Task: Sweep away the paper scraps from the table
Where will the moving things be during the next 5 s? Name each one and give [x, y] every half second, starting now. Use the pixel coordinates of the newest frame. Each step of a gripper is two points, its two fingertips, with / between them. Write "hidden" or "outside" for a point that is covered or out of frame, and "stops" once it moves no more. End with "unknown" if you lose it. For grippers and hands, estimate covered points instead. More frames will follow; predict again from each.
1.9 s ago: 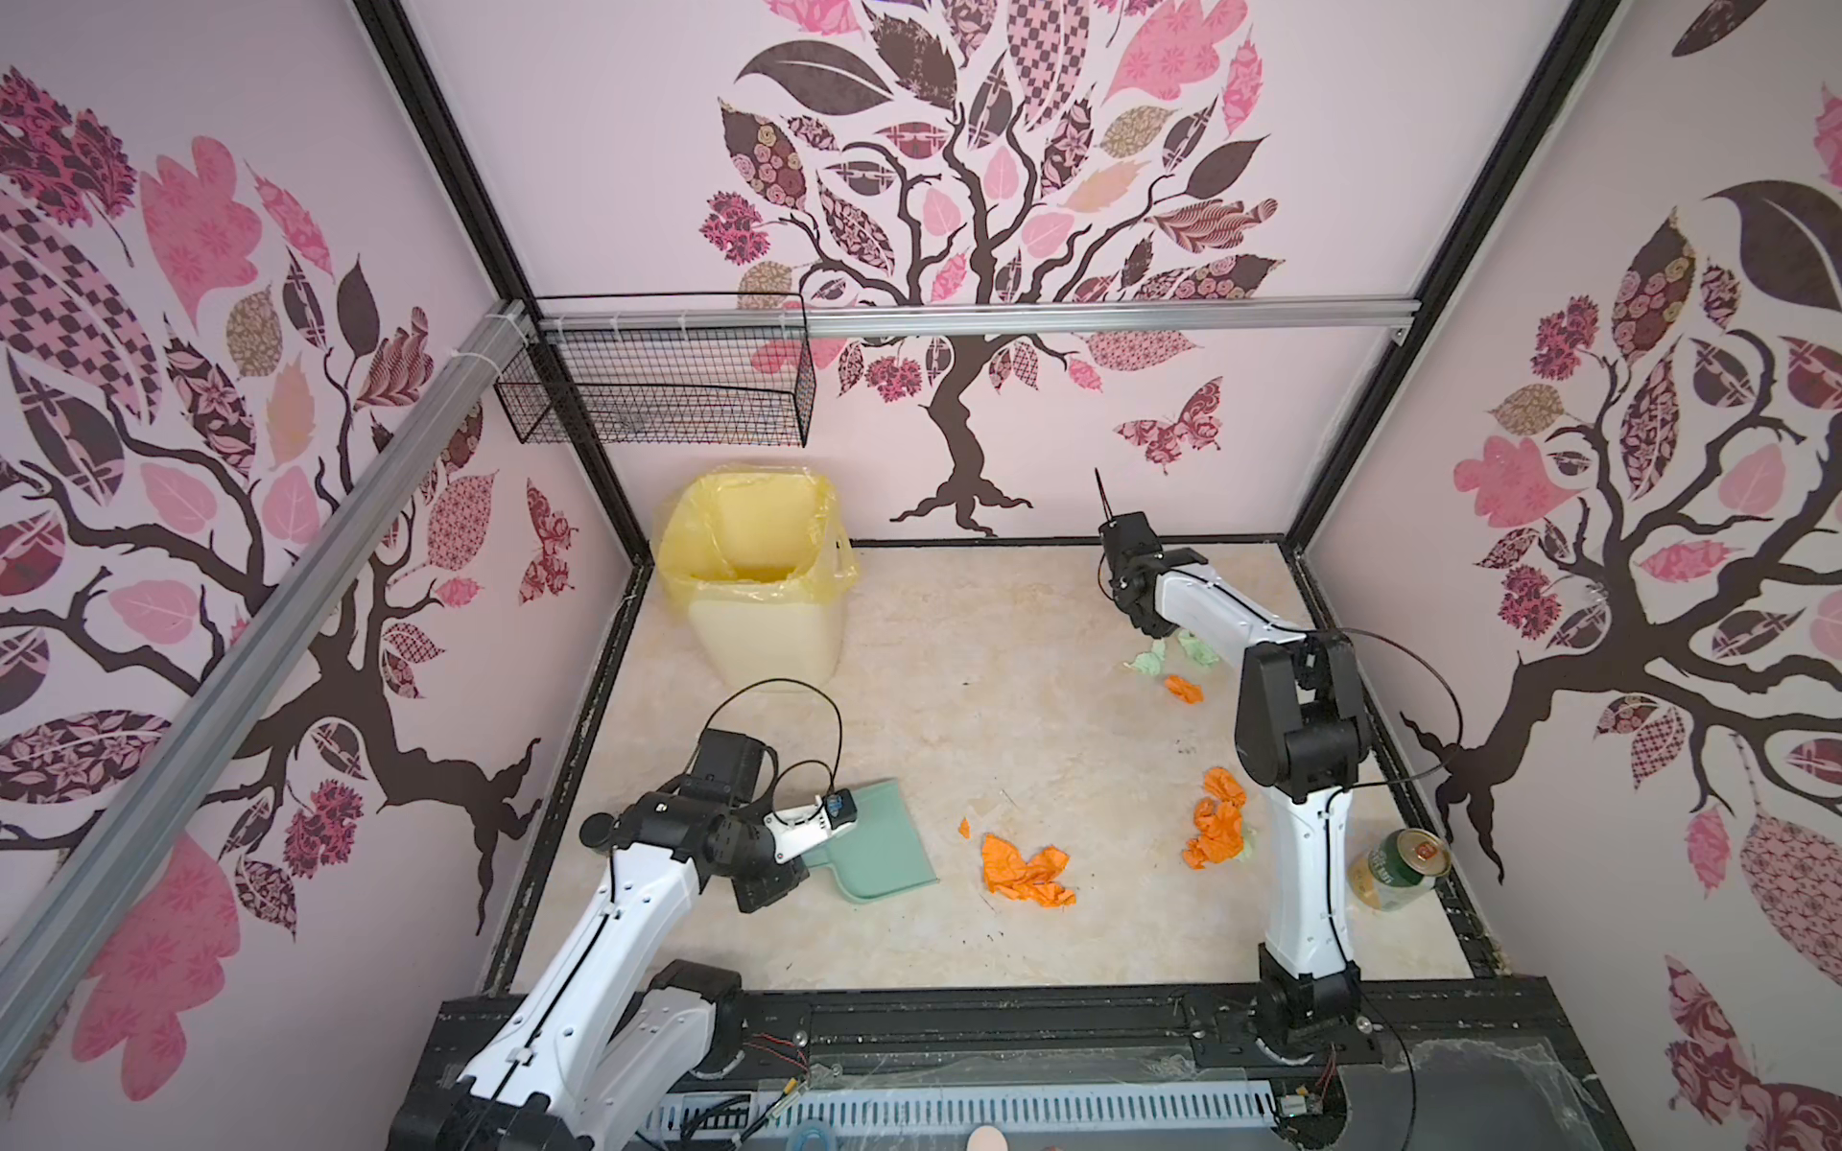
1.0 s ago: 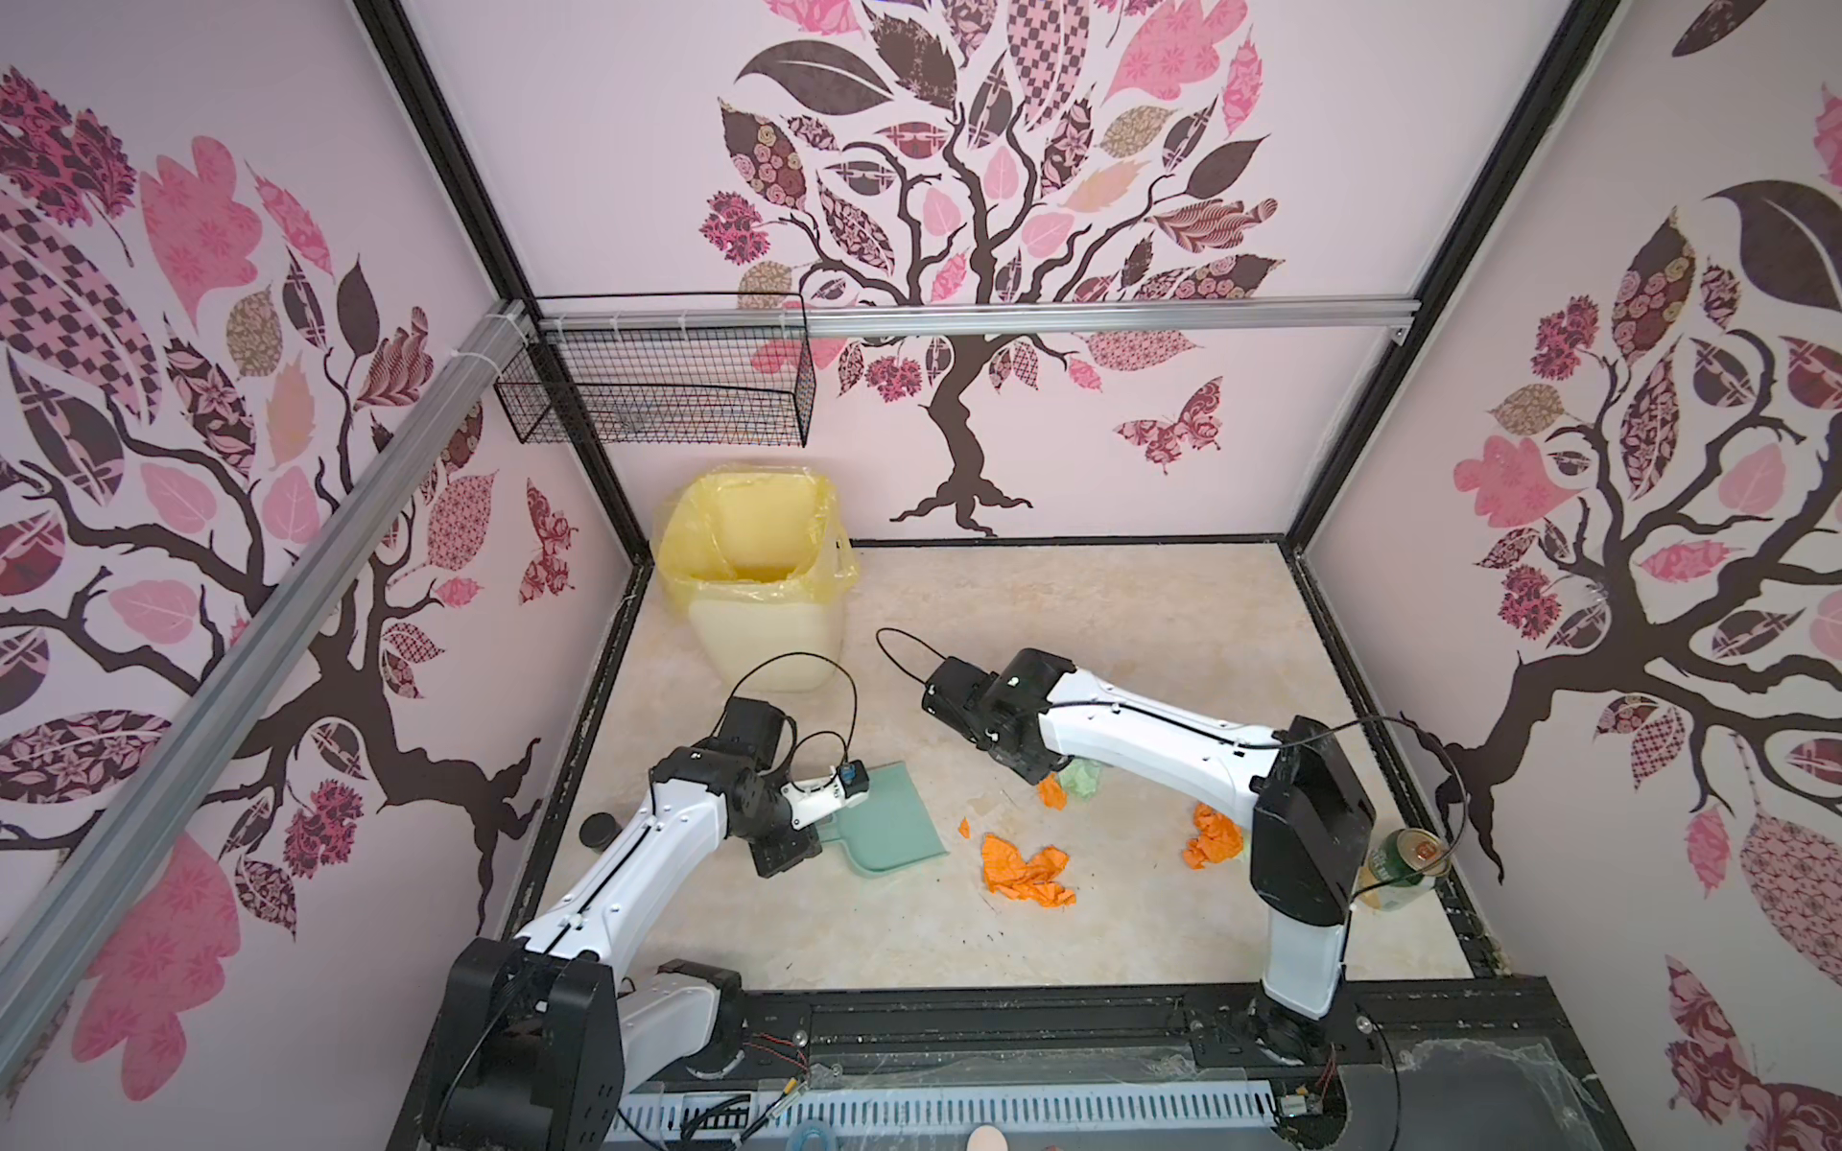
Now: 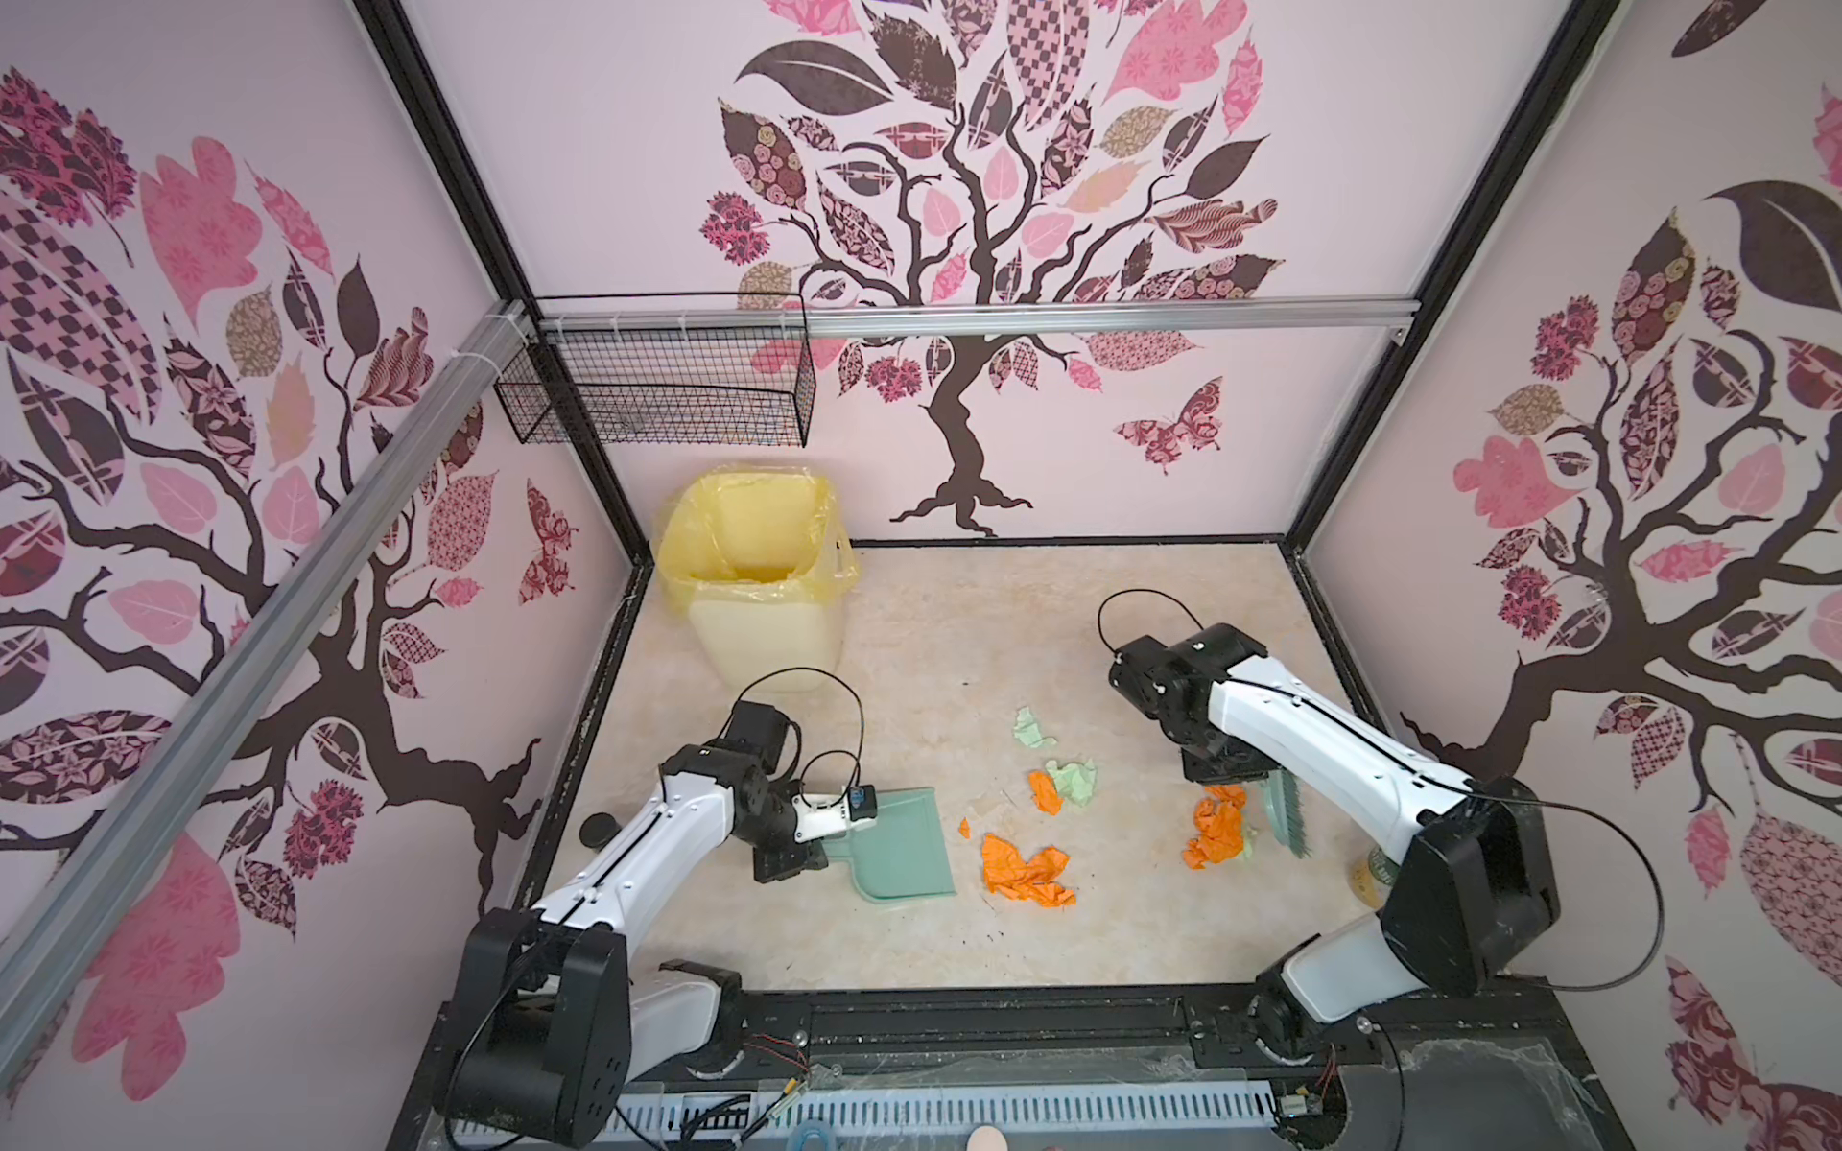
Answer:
green dustpan: [892, 843] [895, 846] [898, 843] [904, 832] [906, 800] [907, 801] [907, 813] [907, 816] [910, 811] stops
green hand brush: [1278, 806] [1255, 846] [1143, 800] [1099, 768] [1169, 711] [1150, 693] [1113, 696] [1080, 715] [1005, 748] [970, 767] [992, 761]
small green paper scrap: [1027, 731] [1027, 731] [1027, 731] [1025, 728] [1025, 728] [1025, 728] [1025, 728] [1014, 733] [966, 755] [947, 765] hidden
green paper scrap: [1071, 780] [1071, 780] [1062, 777] [1004, 757] [1004, 757] [1004, 757] [1004, 757] [996, 761] [960, 783] [947, 794] [947, 796]
small orange paper scrap: [1042, 788] [1042, 788] [1036, 788] [1001, 788] [1001, 788] [1001, 788] [1001, 788] [995, 794] [966, 819] [948, 830] [940, 828]
large orange paper scrap: [1217, 823] [1209, 832] [1105, 814] [1050, 794] [1050, 794] [1050, 794] [1050, 794] [1047, 799] [1030, 822] [1014, 825] [1004, 805]
small orange paper wad: [1223, 791] hidden hidden hidden [1105, 714] [1105, 714] [1101, 715] [1065, 728] [990, 768] stops
robot's left gripper: [820, 844]/[821, 863] [824, 846]/[826, 865] [824, 844]/[826, 863] [828, 839]/[830, 857] [834, 810]/[839, 828] [815, 799]/[818, 817] [829, 814]/[831, 833] [829, 817]/[832, 835] [833, 813]/[835, 832] stops
robot's right gripper: [1257, 768]/[1264, 767] [1227, 807]/[1233, 806] [1112, 765]/[1118, 763] [1093, 730]/[1099, 729] [1155, 688]/[1161, 686] [1124, 642]/[1128, 639] [1086, 665]/[1090, 662] [1057, 686]/[1061, 683] [980, 711]/[985, 708] [955, 738]/[960, 735] [942, 702]/[947, 700]

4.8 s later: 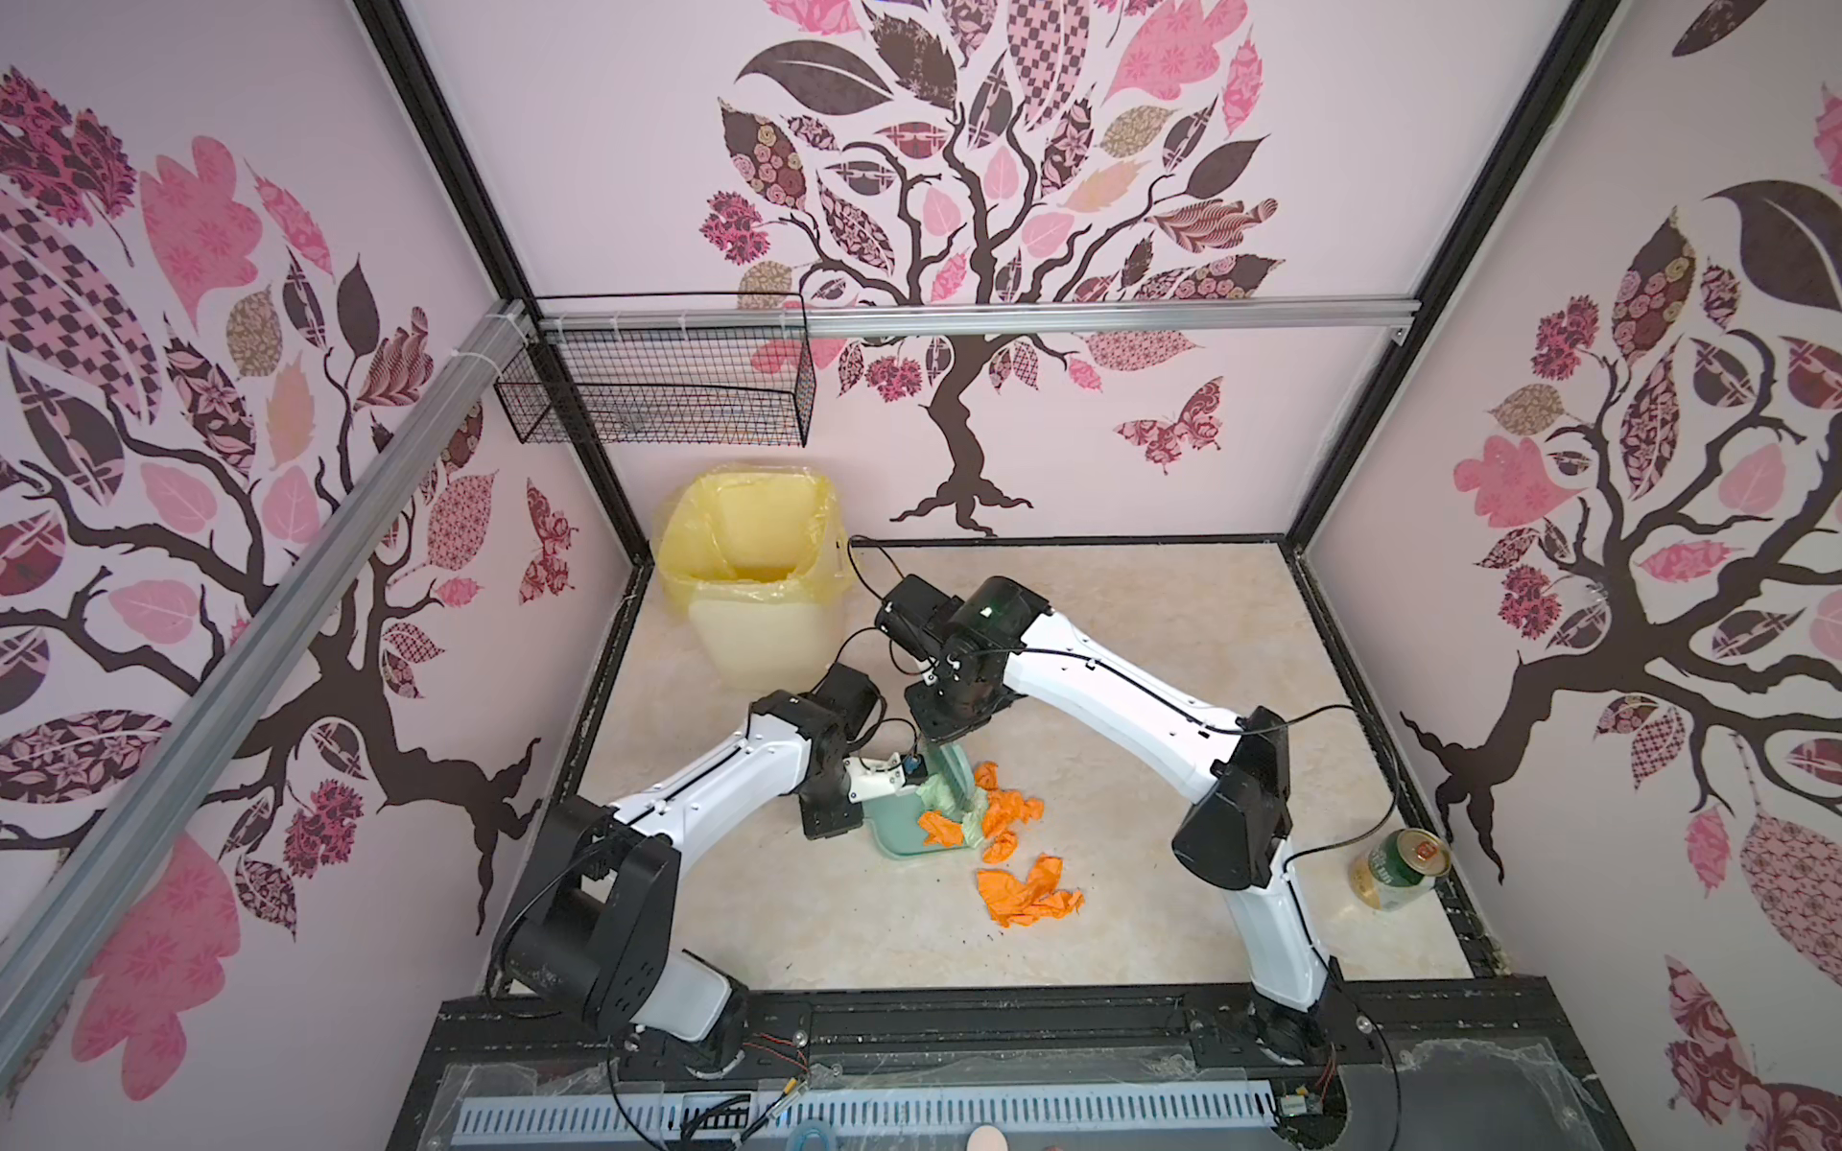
green dustpan: [915, 803] [915, 801] [915, 800] [915, 800] [915, 800] [918, 789] [924, 772] [928, 754] [924, 735] [904, 683] [859, 605]
green hand brush: [953, 768] [1050, 749] [1056, 754] [1010, 770] [965, 764] [983, 738] [1040, 726] [1079, 732] [1099, 736] [1108, 751] [1106, 755]
small green paper scrap: hidden [953, 754] [953, 754] [949, 758] [934, 759] [928, 743] [936, 723] [943, 698] [941, 673] [915, 625] [865, 553]
green paper scrap: [947, 797] [947, 795] [947, 793] [939, 792] [916, 793] [909, 782] [917, 762] [919, 737] [913, 715] [889, 672] [846, 601]
small orange paper scrap: [941, 829] [939, 827] [938, 826] [928, 829] [905, 834] [904, 825] [913, 810] [916, 794] [908, 777] [890, 732] [848, 656]
large orange paper scrap: [1007, 811] [999, 796] [995, 791] [980, 797] [942, 807] [939, 792] [957, 768] [964, 749] [962, 729] [947, 680] [906, 606]
small orange paper wad: [984, 774] [982, 770] [981, 768] [973, 775] [946, 787] [945, 771] [963, 745] [973, 724] [974, 703] [966, 665] [992, 755]
tiny orange paper scrap: [1030, 809] [1020, 789] [1013, 783] [996, 788] [957, 795] [959, 783] [983, 767] [994, 749] [994, 731] [983, 690] [955, 717]
robot's left gripper: [839, 807]/[842, 825] [836, 808]/[839, 825] [838, 809]/[841, 826] [839, 809]/[842, 826] [839, 809]/[842, 826] [841, 806]/[845, 823] [852, 787]/[858, 804] [847, 789]/[852, 806] [840, 749]/[846, 769] [812, 712]/[819, 732] [771, 646]/[779, 665]
robot's right gripper: [943, 729]/[948, 726] [1011, 691]/[1017, 688] [1038, 715]/[1043, 713] [992, 737]/[997, 735] [943, 724]/[948, 721] [975, 701]/[981, 699] [1036, 692]/[1042, 689] [1068, 695]/[1074, 694] [1095, 701]/[1101, 700] [1103, 711]/[1109, 710] [1105, 718]/[1110, 716]

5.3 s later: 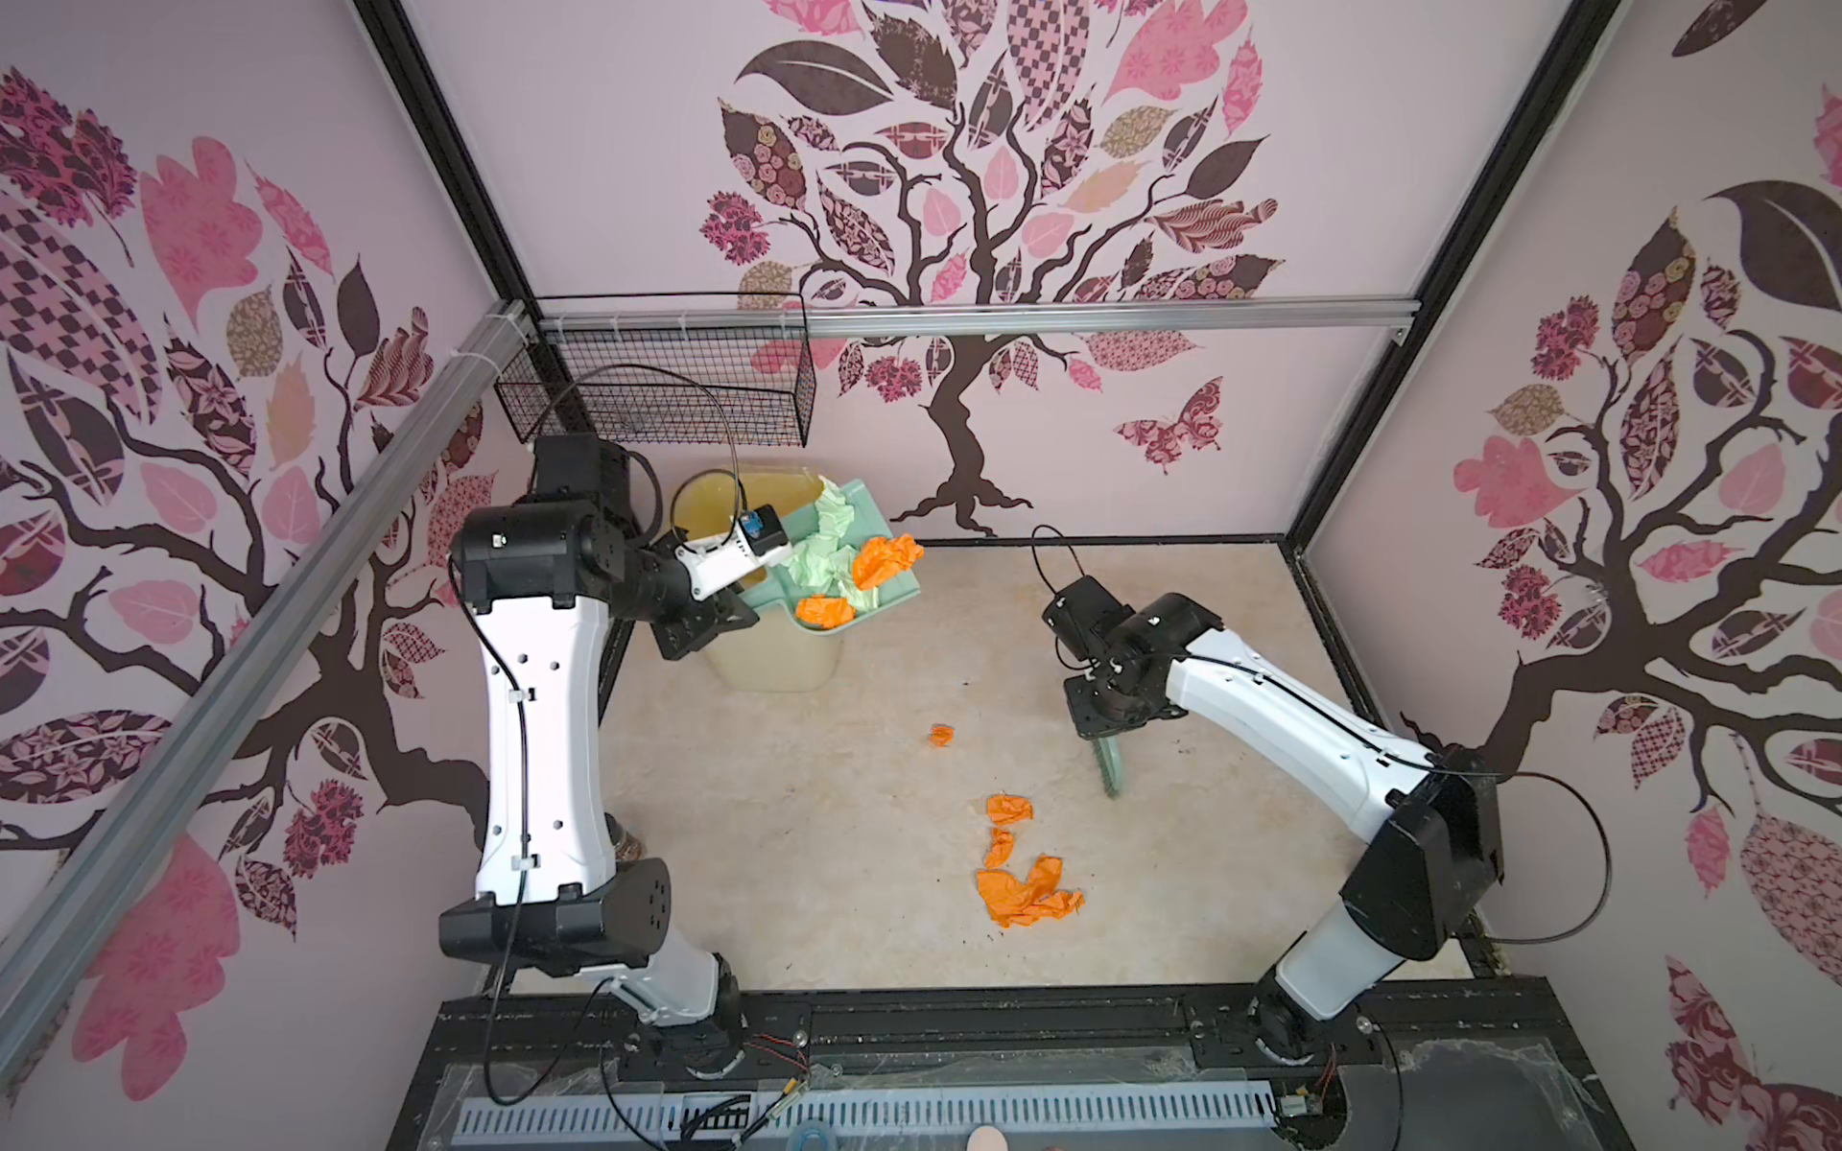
green dustpan: [832, 558] [776, 526] [741, 523] [721, 521] [702, 494] [689, 481] [707, 483] [756, 569] [829, 754] [838, 760] [843, 763]
green hand brush: [1105, 757] [1104, 763] [1100, 770] [1095, 773] [1091, 771] [1091, 771] [1095, 768] [1042, 730] [918, 653] [927, 714] [990, 768]
small green paper scrap: [835, 509] [777, 484] [749, 488] [745, 504] hidden [783, 541] hidden hidden hidden hidden hidden
green paper scrap: [820, 558] [760, 526] [733, 528] [731, 541] hidden [777, 555] hidden hidden hidden hidden hidden
small orange paper scrap: [823, 610] [770, 569] [733, 561] [710, 559] [694, 529] hidden hidden hidden hidden hidden hidden
large orange paper scrap: [881, 561] [824, 524] [787, 526] [771, 547] hidden [745, 555] hidden hidden hidden hidden hidden
robot's left gripper: [737, 598]/[746, 618] [685, 563]/[694, 580] [650, 545]/[660, 561] [637, 521]/[642, 540] [614, 468]/[612, 488] [597, 445]/[592, 466] [602, 446]/[601, 469] [665, 641]/[671, 665] [735, 781]/[742, 801] [757, 788]/[764, 806] [764, 790]/[770, 807]
robot's right gripper: [1102, 718]/[1108, 716] [1103, 727]/[1109, 725] [1098, 738]/[1104, 737] [1092, 740]/[1098, 739] [1090, 740]/[1096, 738] [1091, 740]/[1097, 739] [1094, 741]/[1099, 740] [1062, 673]/[1067, 671] [942, 634]/[946, 636] [954, 700]/[958, 702] [1023, 755]/[1026, 759]

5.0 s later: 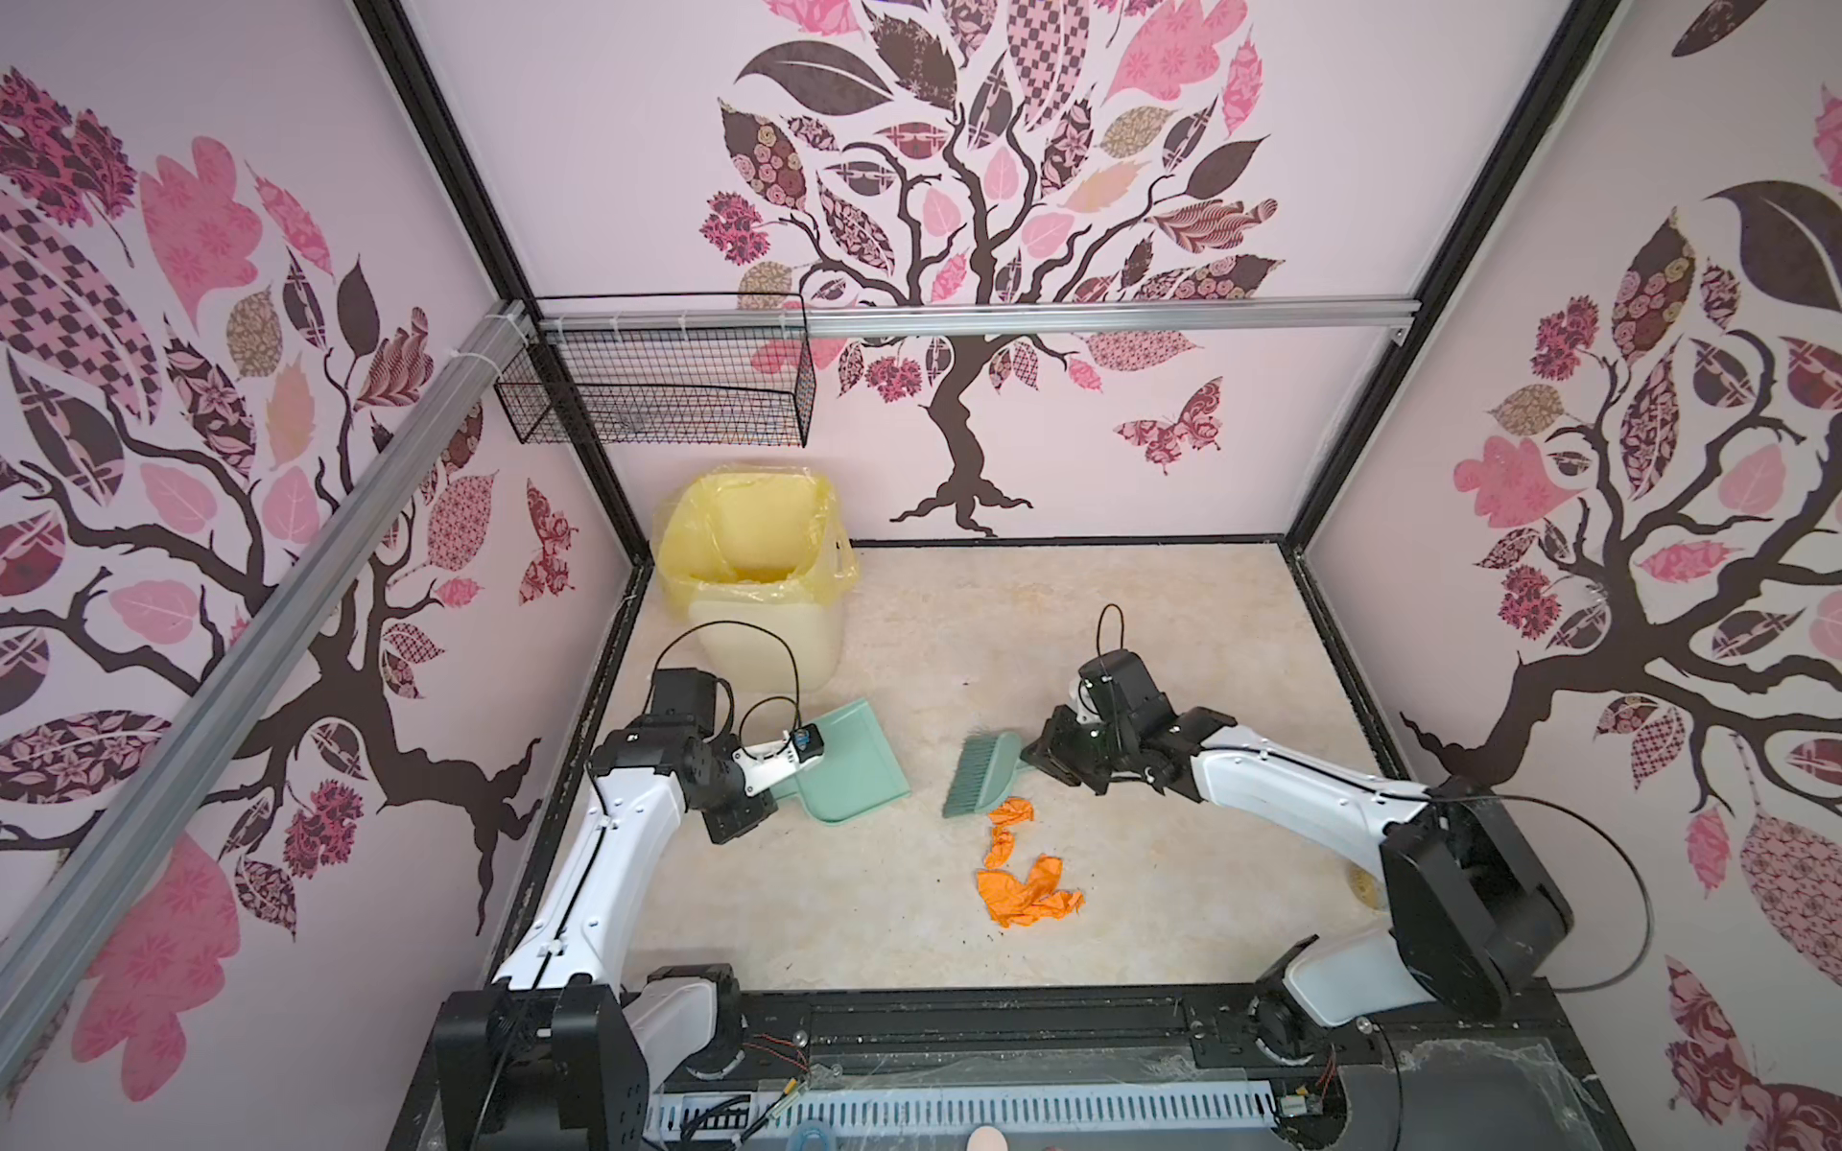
green dustpan: [843, 763] [854, 763] [850, 762] [852, 760] [852, 763] [853, 766] [863, 776] [880, 783] [889, 771] [912, 774] [924, 773]
green hand brush: [990, 768] [986, 765] [1006, 884] [1012, 904] [1017, 868] [1010, 805] [1016, 751] [1058, 696] [1151, 737] [1099, 754] [1042, 751]
large orange paper scrap: [1025, 892] [1025, 892] [1026, 891] [1034, 883] [1045, 855] [1038, 798] [1034, 773] [1030, 771] [1030, 771] [1030, 771] [1003, 768]
small orange paper wad: [1010, 809] [1007, 809] [1007, 809] [1007, 809] [1004, 809] hidden [993, 743] [1010, 734] stops
tiny orange paper scrap: hidden hidden [1001, 765] [1001, 765] hidden hidden hidden [1019, 719] stops
robot's left gripper: [764, 790]/[770, 807] [775, 788]/[781, 806] [772, 784]/[778, 801] [773, 785]/[779, 802] [775, 786]/[781, 803] [777, 790]/[783, 807] [785, 801]/[790, 819] [812, 787]/[814, 805] [820, 774]/[822, 791] [843, 777]/[845, 794] [861, 777]/[863, 793]
robot's right gripper: [1023, 755]/[1026, 758] [1003, 708]/[1006, 707] [1010, 861]/[1013, 858] [1020, 865]/[1023, 861] [1021, 825]/[1023, 820] [1005, 761]/[1007, 756] [994, 756]/[996, 750] [1099, 658]/[1104, 656] [1140, 700]/[1146, 699] [1087, 716]/[1092, 715] [1020, 716]/[1025, 714]

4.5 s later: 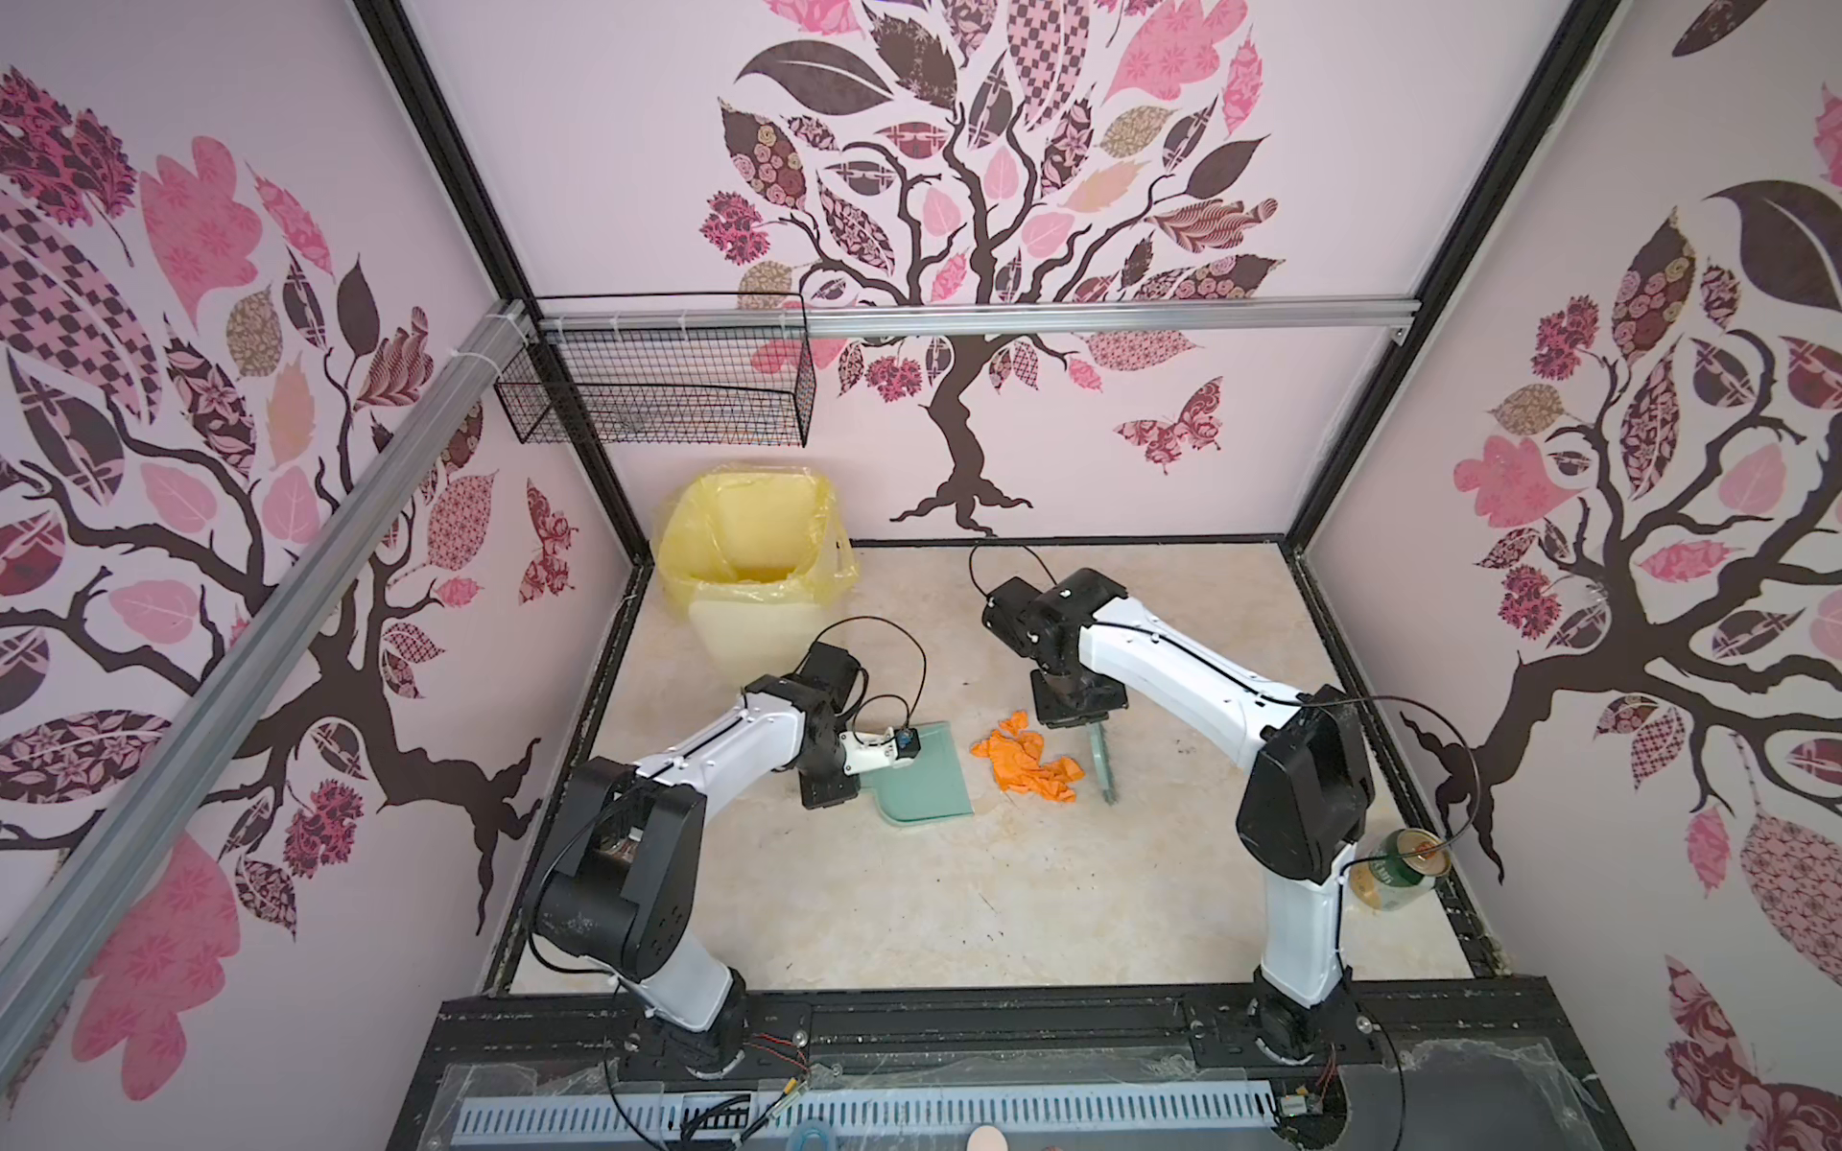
green dustpan: [912, 774] [924, 773] [935, 771] [918, 777] [912, 771] [915, 764] [919, 768] [922, 767] [916, 759] [912, 742] [881, 704]
green hand brush: [1099, 754] [1042, 751] [984, 748] [987, 728] [1094, 676] [1049, 703] [1009, 730] [972, 745] [990, 743] [1071, 731] [1101, 770]
large orange paper scrap: [1030, 771] [1003, 768] [976, 765] [938, 786] [932, 783] [932, 775] [927, 779] [916, 783] [911, 778] [907, 765] [879, 730]
small orange paper wad: [1010, 734] [1007, 734] [1004, 734] [1001, 734] [996, 734] [994, 734] [972, 741] [942, 753] [928, 751] [924, 731] [893, 689]
tiny orange paper scrap: [1019, 719] [1019, 719] [1019, 719] [1019, 719] [1019, 719] [1017, 720] [988, 733] [948, 750] [931, 744] [927, 711] [899, 670]
robot's left gripper: [843, 777]/[845, 794] [861, 777]/[863, 793] [866, 775]/[868, 792] [849, 777]/[851, 794] [842, 770]/[843, 788] [843, 765]/[845, 782] [843, 771]/[845, 787] [845, 770]/[847, 786] [845, 766]/[848, 782] [835, 754]/[839, 771] [800, 742]/[804, 762]
robot's right gripper: [1087, 716]/[1092, 715] [1020, 716]/[1025, 714] [980, 708]/[986, 707] [988, 687]/[994, 686] [1088, 640]/[1093, 639] [1031, 672]/[1036, 670] [994, 698]/[999, 696] [958, 717]/[963, 716] [981, 689]/[987, 688] [1071, 693]/[1077, 692] [1113, 736]/[1119, 736]

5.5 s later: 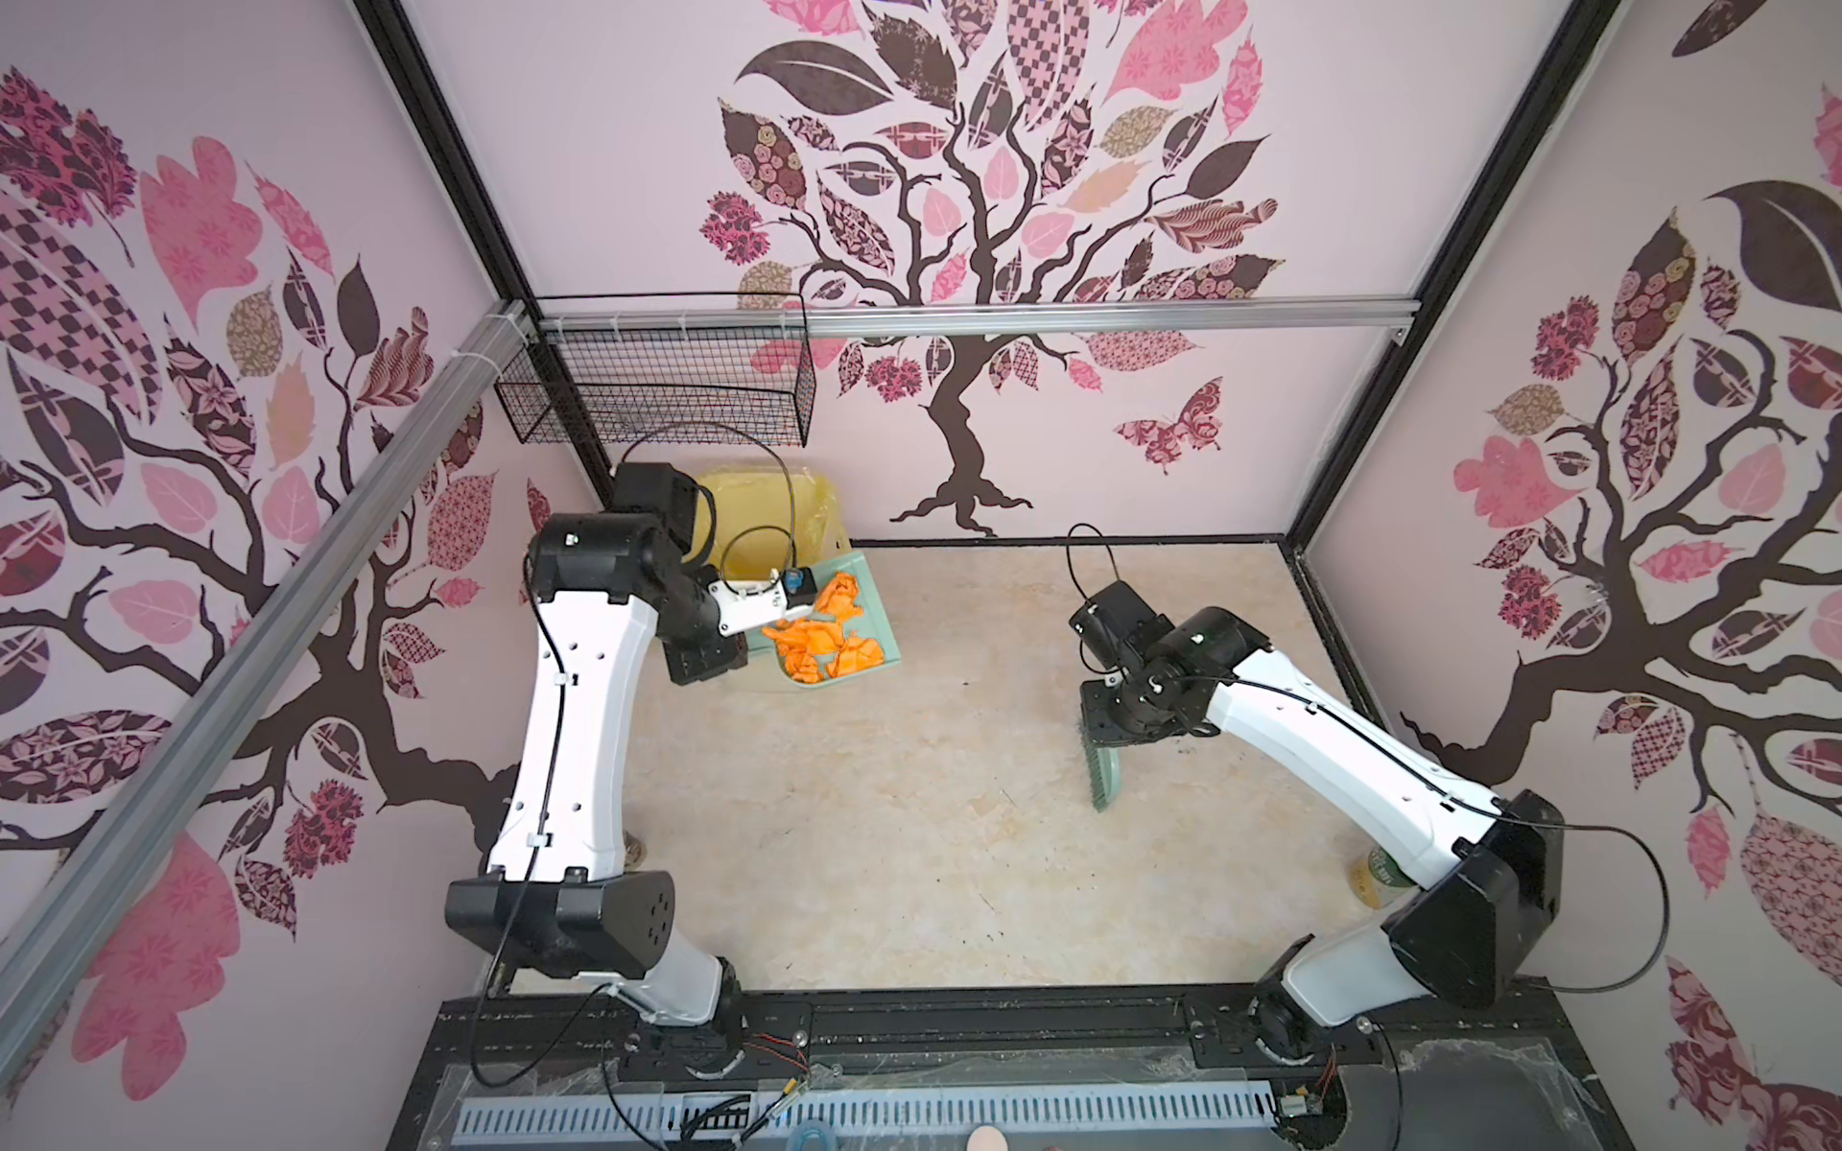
green dustpan: [823, 622] [771, 575] [757, 561] [743, 547] [728, 532] [726, 522] [723, 511] [740, 509] [770, 512] [824, 565] [912, 716]
green hand brush: [1099, 760] [1097, 765] [1092, 773] [1087, 781] [1082, 788] [1080, 787] [1077, 786] [1076, 778] [1074, 764] [1081, 725] [1102, 639]
large orange paper scrap: [823, 647] [774, 599] [760, 581] [745, 564] [731, 547] [731, 556] [731, 566] hidden hidden hidden hidden
small orange paper wad: [838, 599] [786, 558] [776, 549] [767, 539] [757, 529] hidden hidden hidden hidden hidden hidden
tiny orange paper scrap: [843, 581] [792, 541] [783, 533] [774, 526] [766, 518] hidden hidden hidden hidden hidden hidden
robot's left gripper: [729, 641]/[734, 661] [681, 593]/[687, 612] [651, 554]/[658, 572] [629, 546]/[635, 563] [638, 506]/[638, 525] [629, 455]/[624, 475] [631, 442]/[624, 461] [638, 460]/[630, 478] [636, 444]/[633, 465] [730, 570]/[734, 594] [823, 743]/[827, 763]
robot's right gripper: [1108, 727]/[1114, 727] [1104, 733]/[1110, 732] [1102, 751]/[1108, 750] [1094, 752]/[1100, 752] [1093, 760]/[1098, 760] [1088, 757]/[1094, 757] [1088, 756]/[1093, 756] [1088, 756]/[1094, 755] [1092, 758]/[1098, 758] [1085, 703]/[1090, 703] [1122, 635]/[1128, 633]

